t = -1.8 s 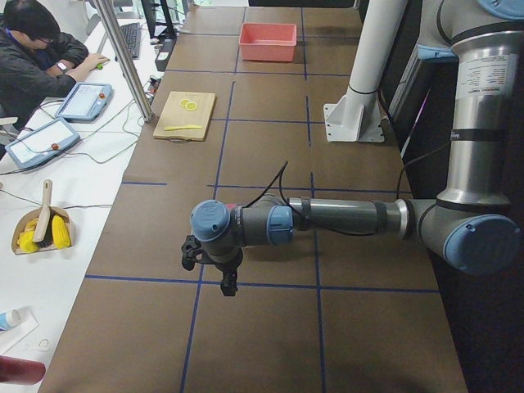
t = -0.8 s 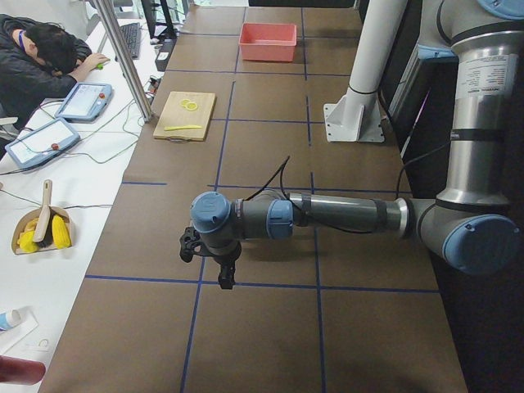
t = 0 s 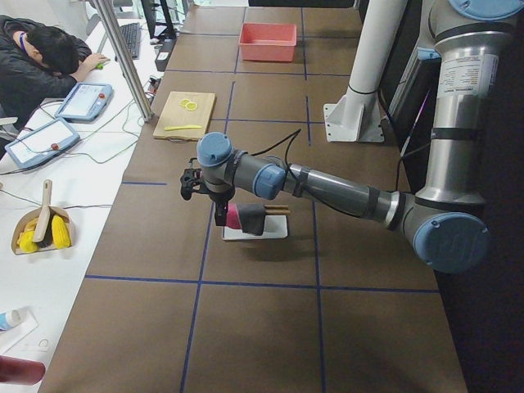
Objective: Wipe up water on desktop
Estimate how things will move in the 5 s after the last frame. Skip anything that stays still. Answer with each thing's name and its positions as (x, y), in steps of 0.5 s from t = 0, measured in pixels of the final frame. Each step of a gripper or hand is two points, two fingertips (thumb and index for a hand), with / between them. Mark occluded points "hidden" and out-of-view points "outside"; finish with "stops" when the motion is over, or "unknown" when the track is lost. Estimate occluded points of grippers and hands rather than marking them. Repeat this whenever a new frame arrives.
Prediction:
human hand on the left: (99, 56)/(109, 59) (99, 56)/(108, 59) (95, 53)/(105, 56) (85, 54)/(94, 58) (73, 58)/(81, 63) stops
robot's left gripper: (223, 225)/(226, 199) (226, 219)/(228, 194) (237, 227)/(238, 202) (242, 224)/(243, 199) (244, 224)/(246, 200) (243, 225)/(245, 203) (243, 219)/(244, 206) (245, 215)/(246, 206) (245, 214)/(246, 208) (246, 215)/(246, 209) (245, 215)/(245, 213)

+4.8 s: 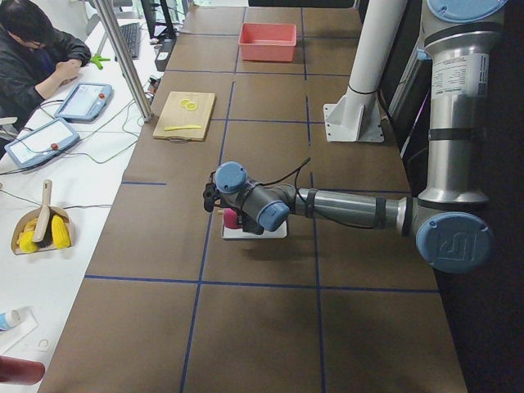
grey and pink cloth: (243, 220) (242, 220) (241, 215) (241, 198) (240, 179) (237, 155) (233, 131) (231, 111) (231, 99) (231, 96) (237, 89)
robot's left gripper: (245, 214)/(246, 211) (244, 214)/(244, 214) (241, 213)/(241, 212) (239, 201)/(239, 200) (240, 163)/(240, 162) (231, 130)/(231, 130) (228, 110)/(228, 110) (230, 98)/(230, 98) (229, 87)/(228, 86) (229, 82)/(229, 81) (238, 73)/(237, 73)
robot's right gripper: outside outside outside outside outside outside outside (239, 25)/(235, 19) (251, 50)/(243, 44) (267, 70)/(258, 62) (269, 73)/(259, 63)

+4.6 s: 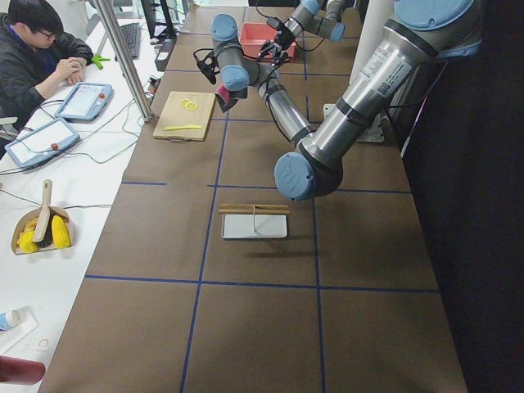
grey and pink cloth: (231, 95) (239, 88) (247, 82) (254, 80) stops
robot's left gripper: (230, 81)/(230, 80) (240, 71)/(239, 71) (248, 67)/(248, 67) (254, 66)/(254, 65) (255, 67)/(254, 66) (254, 68)/(254, 67) (254, 68)/(254, 67) (254, 68)/(254, 67) (256, 70)/(251, 64) (260, 73)/(247, 58) (257, 75)/(243, 60)
robot's right gripper: (268, 71)/(258, 62) (269, 74)/(259, 64) (269, 74)/(259, 64) (269, 75)/(259, 65) (269, 75)/(259, 66) (267, 76)/(259, 68) (264, 74)/(262, 72) stops

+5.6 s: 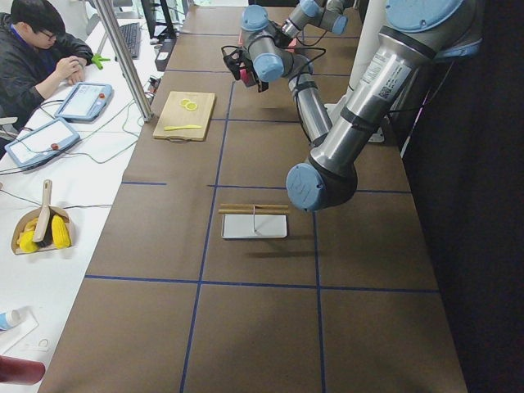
grey and pink cloth: (255, 75) hidden hidden hidden (266, 81) (273, 84) (280, 87) (276, 88) (265, 87) (256, 80) (259, 79)
robot's left gripper: (260, 91)/(249, 73) (265, 99)/(255, 80) (270, 108)/(263, 89) (274, 111)/(266, 92) (273, 115)/(266, 95) stops
robot's right gripper: (261, 68)/(260, 67) (257, 58)/(257, 57) (258, 56)/(258, 55) (260, 67)/(259, 66) (269, 81)/(269, 80) (280, 87)/(279, 86) (288, 89)/(287, 89) (288, 90)/(288, 90) (269, 83)/(269, 83) (255, 73)/(255, 73) (260, 77)/(260, 77)

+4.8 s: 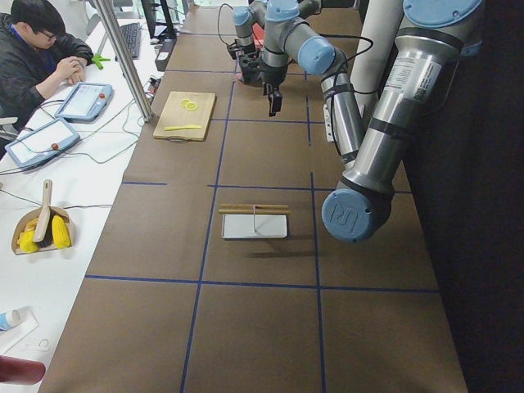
grey and pink cloth: (252, 76) (266, 82) (280, 87) (277, 86) (268, 83) (258, 79) (249, 69) (253, 53) (257, 36) (261, 21) (265, 24)
robot's left gripper: (271, 115)/(266, 96) (271, 117)/(266, 97) (270, 117)/(265, 98) (270, 117)/(265, 98) (270, 117)/(265, 98) (270, 117)/(265, 98) (270, 121)/(265, 101) (260, 147)/(259, 127) (234, 193)/(239, 172) (215, 240)/(223, 217) (212, 257)/(220, 232)
robot's right gripper: (255, 73)/(255, 72) (266, 82)/(265, 81) (282, 90)/(281, 90) (292, 94)/(291, 93) (278, 87)/(278, 87) (262, 77)/(261, 77) (250, 64)/(249, 64) (245, 41)/(245, 40) (252, 18)/(252, 18) (264, 12)/(264, 12) (268, 14)/(268, 14)

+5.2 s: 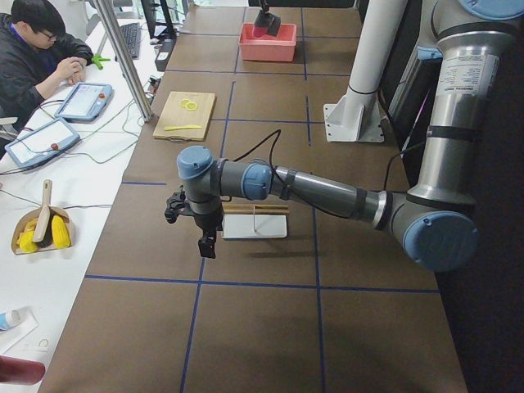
robot's left gripper: (213, 257)/(220, 232) (213, 258)/(221, 233) (215, 275)/(222, 248) (222, 288)/(226, 259) (229, 297)/(233, 267) (230, 297)/(234, 267) (230, 297)/(234, 267) (231, 299)/(235, 269) (227, 295)/(230, 264) stops
robot's right gripper: (269, 16)/(267, 14) (266, 13)/(261, 6) (264, 2)/outside (264, 3)/outside (265, 4)/outside (260, 0)/outside stops

